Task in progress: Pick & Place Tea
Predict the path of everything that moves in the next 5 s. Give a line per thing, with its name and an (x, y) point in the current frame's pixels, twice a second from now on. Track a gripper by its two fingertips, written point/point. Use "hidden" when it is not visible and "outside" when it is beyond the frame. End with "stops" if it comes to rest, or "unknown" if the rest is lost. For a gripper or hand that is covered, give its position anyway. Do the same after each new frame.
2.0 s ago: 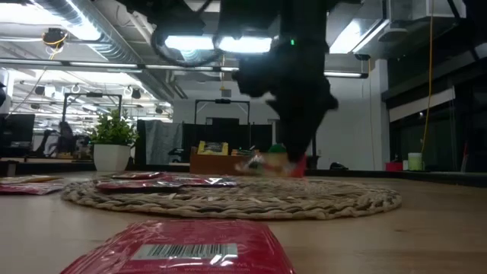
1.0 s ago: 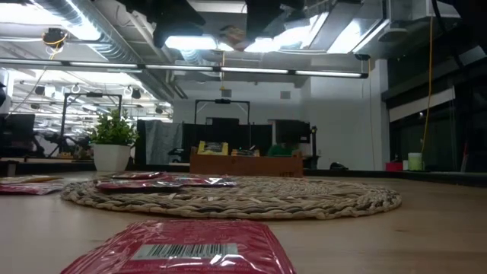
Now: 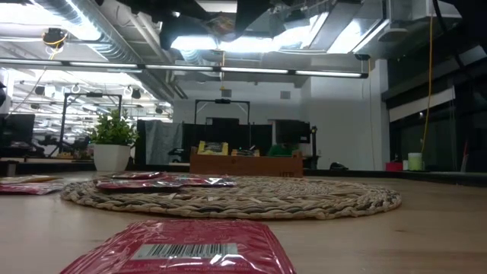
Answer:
orange tea packet: (222, 27) (223, 27) (228, 48) (240, 68) (253, 91) (250, 121) (246, 139) (245, 155) (245, 161) stops
robot's left gripper: (209, 31)/(211, 20) (210, 25)/(210, 25) (209, 41)/(209, 40) (231, 60)/(231, 60) (243, 84)/(243, 84) (242, 114)/(242, 114) (238, 133)/(238, 133) (236, 137)/(236, 136) (234, 133)/(235, 130) (240, 80)/(241, 73) (207, 46)/(207, 35)
robot's right gripper: (239, 33)/(239, 33) (237, 33)/(240, 34) (245, 6)/(253, 11) outside outside outside outside outside outside outside (263, 5)/(269, 16)

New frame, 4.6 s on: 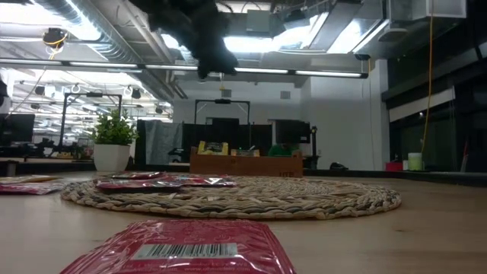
red tea packet: (198, 181) (198, 181) (198, 181) (198, 181) (198, 181) (198, 181) (198, 181) (195, 180) (193, 180) (193, 159) (202, 139)
red tea packet: (134, 176) (134, 176) (134, 176) (134, 176) (134, 176) (134, 176) (134, 176) (128, 175) (120, 176) stops
red tea packet: (139, 184) (139, 184) (139, 184) (139, 184) (139, 184) (139, 184) (139, 184) (123, 183) (116, 185) stops
round woven placemat: (231, 197) (231, 197) (231, 197) (231, 197) (231, 197) (231, 197) (231, 197) (220, 197) (212, 198) stops
robot's left gripper: (237, 72)/(238, 64) (201, 41)/(201, 30) (185, 28)/(185, 14) (185, 28)/(185, 15) (184, 30)/(184, 17) (158, 3)/outside (156, 4)/outside stops
robot's right gripper: outside (258, 11)/(263, 23) (242, 60)/(248, 71) (223, 111)/(229, 119) (215, 138)/(221, 146) (218, 150)/(223, 158) (220, 174)/(225, 177) (220, 189)/(223, 190) (213, 182)/(213, 182) (205, 138)/(205, 138) (208, 112)/(208, 112)

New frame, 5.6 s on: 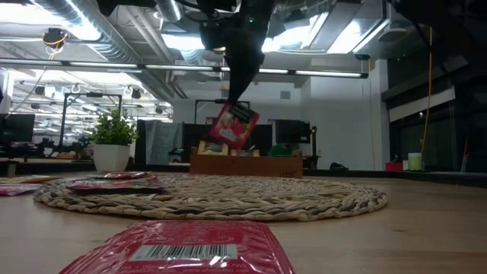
red tea packet: (234, 125) (253, 127) (269, 130) (273, 135) (278, 139) (281, 143) (281, 144) (281, 145) (282, 143) stops
robot's left gripper: (157, 6)/outside (156, 3)/outside outside stops
robot's right gripper: (232, 103)/(232, 103) (254, 108)/(254, 108) (267, 111)/(267, 111) (273, 114)/(273, 114) (278, 121)/(278, 121) (277, 127)/(277, 127) (280, 127)/(280, 127) (284, 127)/(284, 127) (285, 127)/(285, 127) (282, 122)/(282, 122) (284, 122)/(284, 122)

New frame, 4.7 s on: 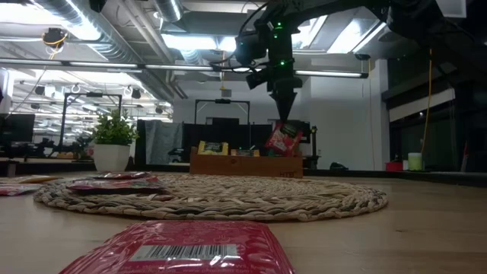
robot's right gripper: (283, 122)/(283, 122) (284, 122)/(284, 122) (282, 123)/(281, 122) (279, 110)/(279, 112) (273, 93)/(273, 97) (271, 91)/(272, 96) (260, 75)/(261, 78) (284, 61)/(284, 63) (282, 28)/(282, 30) (293, 62)/(294, 64) (297, 102)/(300, 107)

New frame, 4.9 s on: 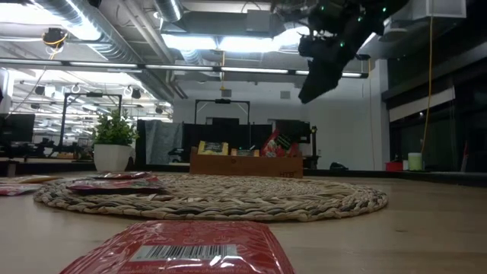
red tea packet: (280, 147) (280, 147) (280, 147) (280, 134) (281, 121) (281, 112) (281, 123) (282, 133) (282, 141) (280, 148) (278, 153)
robot's right gripper: (298, 98)/(302, 103) (291, 120)/(292, 124) (281, 134)/(283, 137) (280, 138)/(281, 139) (283, 133)/(283, 133) (283, 95)/(283, 95) (285, 110)/(285, 110) (282, 123)/(282, 123) (281, 133)/(281, 133) (277, 137)/(277, 137) (274, 138)/(274, 138)

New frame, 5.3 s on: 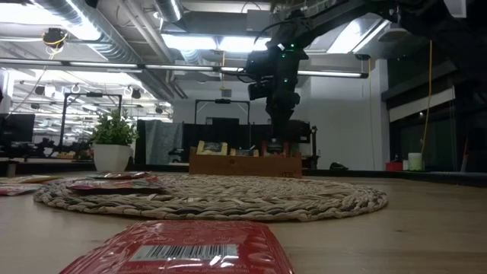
red tea packet: (120, 176) (120, 176) (120, 176) (120, 176) (120, 176) (120, 176) (120, 176) (120, 176) (121, 176) (122, 174) (158, 152)
robot's left gripper: outside outside (144, 27)/(151, 15) (126, 73)/(136, 61) (113, 95)/(121, 87) (101, 140)/(108, 130) (96, 169)/(106, 160) (105, 171)/(116, 161) (104, 180)/(114, 171) (105, 175)/(105, 175) (152, 131)/(152, 131)
robot's right gripper: (274, 138)/(273, 138) (273, 115)/(272, 117) (264, 51)/(262, 59) (265, 34)/(263, 44) (273, 20)/(270, 30) (287, 3)/(284, 12) outside/(288, 7) outside/(285, 7) stops

